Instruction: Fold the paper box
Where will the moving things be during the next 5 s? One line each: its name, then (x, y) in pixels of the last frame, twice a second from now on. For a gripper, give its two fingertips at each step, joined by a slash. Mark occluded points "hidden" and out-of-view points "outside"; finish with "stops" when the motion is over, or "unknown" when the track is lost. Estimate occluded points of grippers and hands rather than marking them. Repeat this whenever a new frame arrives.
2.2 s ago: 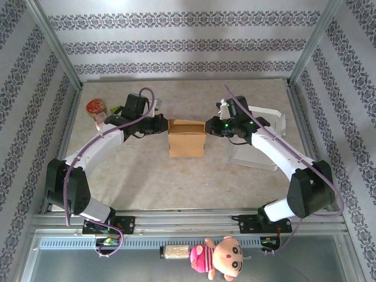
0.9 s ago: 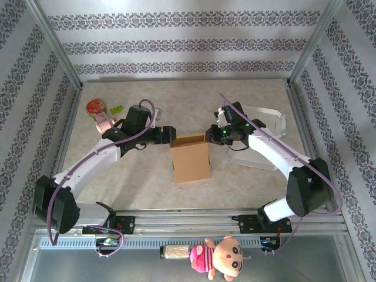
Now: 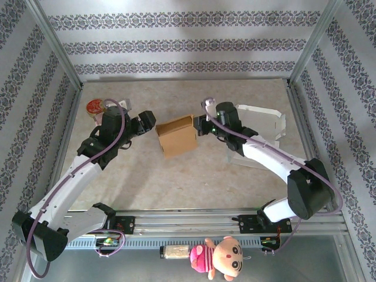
brown cardboard box: (177, 136) (176, 149) (176, 149) (176, 149) (176, 149) (176, 149) (175, 149) (174, 149) (172, 150) (171, 152) (173, 160)
robot's left gripper: (137, 122)/(152, 116) (137, 125)/(153, 119) (142, 129)/(153, 122) (148, 148)/(154, 137) (155, 154)/(159, 142) (154, 157)/(159, 146) (155, 156)/(162, 143) (155, 160)/(159, 153) (154, 163)/(158, 153) (149, 160)/(153, 154) (151, 168)/(153, 164)
robot's right gripper: (193, 119)/(193, 119) (190, 133)/(193, 131) (190, 133)/(202, 125) (190, 111)/(199, 112) (188, 127)/(196, 128) (188, 135)/(195, 135) (186, 131)/(196, 132) (189, 134)/(196, 135) (187, 134)/(195, 134) (185, 133)/(193, 133) (187, 143)/(193, 143)

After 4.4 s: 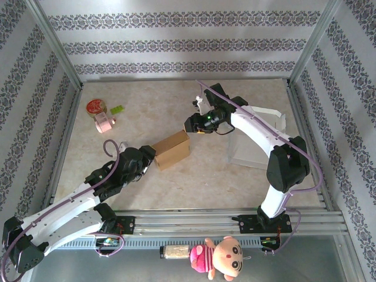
brown cardboard box: (171, 150) (173, 158) (175, 167) (173, 154) (170, 127) (166, 100) stops
white and blue paper box: (255, 137) (255, 137) (255, 137) (255, 137) (255, 137) (255, 137) (255, 137) (255, 137) (252, 134) (237, 125) (212, 126)
robot's left gripper: (149, 159)/(154, 151) (151, 168)/(153, 164) (148, 172)/(154, 164) (157, 181)/(166, 172) (161, 135)/(165, 130) (150, 103)/(156, 97) (138, 96)/(149, 87) (168, 125)/(182, 127) (161, 134)/(176, 137) (163, 121)/(180, 122) (162, 121)/(179, 125)
robot's right gripper: (186, 131)/(194, 132) (185, 139)/(191, 139) (201, 171)/(213, 170) (185, 164)/(195, 164) (182, 120)/(189, 124) (173, 95)/(183, 100) (210, 84)/(229, 89) (268, 113)/(287, 120) (283, 129)/(288, 130) (266, 108)/(267, 108) (240, 113)/(241, 113)

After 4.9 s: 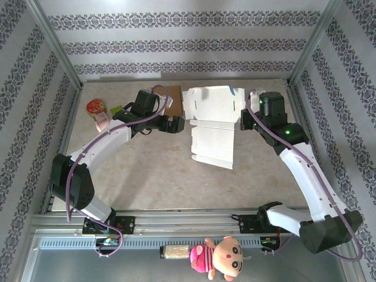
white and blue paper box: (213, 126) (209, 125) (204, 125) (200, 125) (199, 127) (198, 129) (195, 126) (197, 128) (206, 135) (202, 137) (203, 137)
robot's left gripper: (165, 121)/(182, 125) (160, 112)/(173, 115) (171, 112)/(174, 112) (169, 110)/(169, 110) (165, 115)/(165, 115) (166, 117)/(166, 117) (163, 113)/(165, 115) (144, 106)/(156, 107) (163, 116)/(166, 114) (174, 109)/(178, 106) (179, 111)/(182, 109)
robot's right gripper: (244, 112)/(245, 112) (227, 118)/(227, 117) (227, 116)/(228, 116) (227, 120)/(236, 118) (221, 122)/(237, 106) (213, 104)/(217, 91) (210, 97)/(210, 97) (216, 99)/(216, 98) (215, 111)/(215, 111) (210, 111)/(210, 111) (210, 111)/(210, 111)

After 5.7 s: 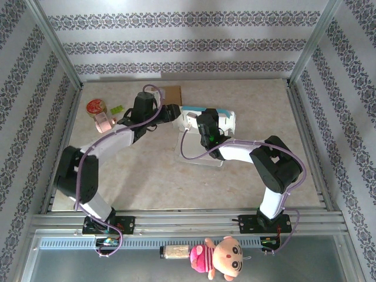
white and blue paper box: (204, 136) (204, 136) (204, 137) (204, 138) (205, 138) (205, 138) (205, 139) (205, 142) (206, 145) (205, 146) (203, 147)
robot's left gripper: (172, 112)/(180, 110) (176, 134)/(183, 135) (179, 128)/(187, 129) (187, 127)/(191, 128) (168, 114)/(176, 115) (169, 106)/(176, 109) (177, 111)/(179, 112) (180, 113)/(180, 113) (186, 114)/(186, 114) stops
robot's right gripper: (212, 110)/(212, 110) (214, 111)/(214, 111) (214, 112)/(214, 112) (215, 113)/(215, 112) (215, 113)/(215, 112) (215, 113)/(215, 112) (215, 113)/(215, 112) (205, 119)/(215, 101) (215, 109)/(229, 107) (211, 125)/(219, 123) (210, 129)/(214, 127)

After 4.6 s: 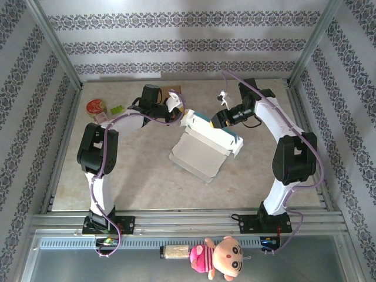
white and blue paper box: (205, 146) (202, 147) (203, 142) (201, 146) (199, 151) (197, 155) (196, 159) (196, 160) (194, 156) (208, 141) (213, 137)
robot's left gripper: (187, 113)/(187, 113) (187, 115)/(187, 115) (190, 110)/(190, 110) (193, 112)/(194, 112) (188, 126)/(191, 126) (174, 116)/(179, 117) (167, 111)/(173, 114) (165, 118)/(171, 120) (164, 121)/(171, 123) (160, 114)/(169, 116) (171, 119)/(177, 122)
robot's right gripper: (211, 126)/(217, 124) (211, 129)/(214, 127) (212, 124)/(216, 122) (211, 124)/(216, 120) (207, 135)/(211, 131) (209, 134)/(212, 130) (213, 135)/(213, 135) (219, 137)/(229, 132) (220, 139)/(221, 139) (217, 113)/(218, 113) (213, 112)/(213, 111)

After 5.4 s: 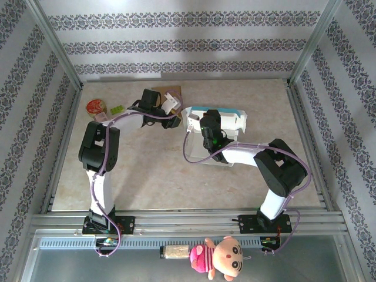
white and blue paper box: (214, 136) (214, 136) (213, 136) (211, 137) (209, 137) (206, 136) stops
robot's left gripper: (178, 117)/(181, 121) (188, 123)/(189, 126) (189, 122)/(191, 125) (190, 119)/(194, 123) (193, 117)/(195, 118) (194, 114)/(196, 116) (195, 114)/(198, 115) (196, 115)/(196, 115) (194, 116)/(194, 116) (194, 117)/(197, 118) (195, 113)/(198, 115)
robot's right gripper: (213, 111)/(213, 111) (213, 111)/(213, 111) (215, 117)/(215, 117) (214, 117)/(214, 116) (213, 118)/(213, 118) (213, 118)/(213, 118) (213, 118)/(213, 118) (210, 126)/(220, 113) (219, 126)/(240, 122) (227, 126)/(246, 128) (226, 127)/(245, 130)

